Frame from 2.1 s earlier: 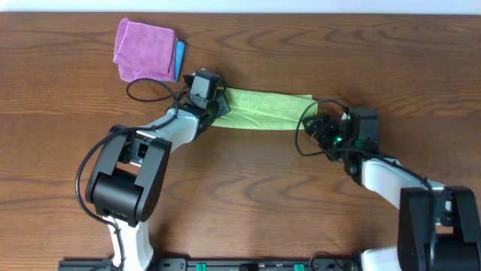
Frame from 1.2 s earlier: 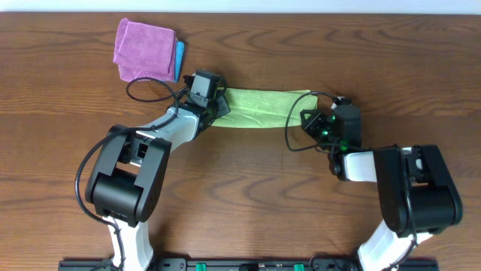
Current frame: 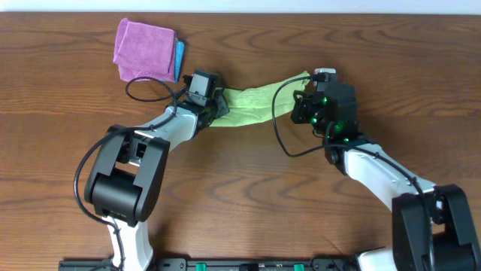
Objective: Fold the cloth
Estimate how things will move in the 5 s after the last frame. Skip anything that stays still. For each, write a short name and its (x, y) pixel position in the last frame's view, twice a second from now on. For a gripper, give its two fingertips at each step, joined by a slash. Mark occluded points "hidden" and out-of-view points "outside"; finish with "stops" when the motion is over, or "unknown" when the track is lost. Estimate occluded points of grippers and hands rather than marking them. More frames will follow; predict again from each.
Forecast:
green cloth: (259, 103) (252, 104) (245, 106) (239, 107) (233, 108) (231, 108) stops
robot's left gripper: (219, 106)/(219, 105) (218, 106)/(219, 106) (212, 98)/(213, 98) (178, 93)/(179, 92) (156, 92)/(157, 92) (153, 92)/(154, 92) (153, 92)/(154, 92) (149, 90)/(150, 90) (135, 89)/(154, 77) (157, 111)/(181, 88) (183, 140)/(198, 116)
robot's right gripper: (294, 93)/(294, 93) (276, 92)/(276, 92) (269, 98)/(269, 98) (248, 91)/(248, 91) (227, 100)/(227, 100) (217, 111)/(217, 111) (213, 115)/(214, 114) (194, 127)/(209, 117) (196, 109)/(226, 91) (263, 106)/(300, 101) (301, 141)/(338, 139)

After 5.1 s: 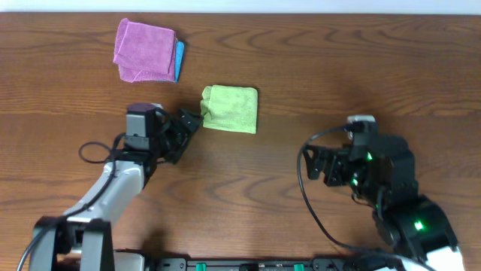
green cloth: (229, 108) (230, 108) (232, 107) (235, 106) (241, 93) (233, 55) (194, 32) (172, 27) (158, 28) (158, 23) (161, 22)
robot's left gripper: (188, 140)/(203, 116) (205, 134)/(218, 112) (210, 130)/(222, 110) (217, 116)/(221, 110) (229, 95)/(229, 95) (222, 45)/(222, 45) (180, 21)/(180, 20) (158, 19)/(158, 19) (144, 22)/(145, 22) (138, 7)/(138, 6) (144, 16)/(145, 15)
robot's right gripper: (304, 148)/(341, 147) (310, 161)/(346, 162) stops

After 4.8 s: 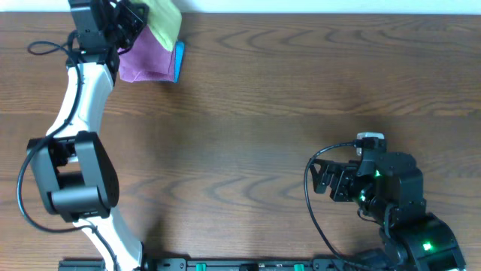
green cloth: (160, 18) (162, 29) (156, 38) (153, 39) (151, 40) stops
robot's left gripper: (145, 9)/(145, 9) (146, 29)/(146, 28) (139, 45)/(140, 45) (131, 55)/(134, 52) (121, 54)/(137, 40) (110, 55)/(136, 36) (97, 51)/(128, 31) (125, 86)/(159, 71) (145, 106)/(181, 101) (135, 157)/(171, 154) (126, 176)/(163, 173)

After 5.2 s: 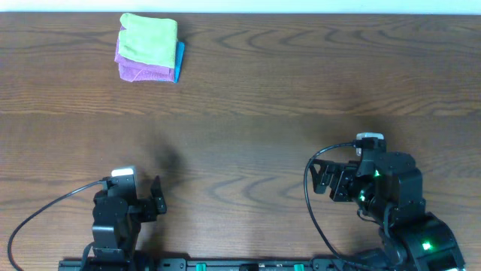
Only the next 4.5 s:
robot's left gripper: (119, 182)/(157, 178) (119, 191)/(156, 187) stops
robot's right gripper: (310, 161)/(346, 163) (310, 161)/(346, 163) (310, 161)/(346, 163) (310, 161)/(346, 163) (326, 178)/(365, 176) (335, 185)/(374, 184) stops

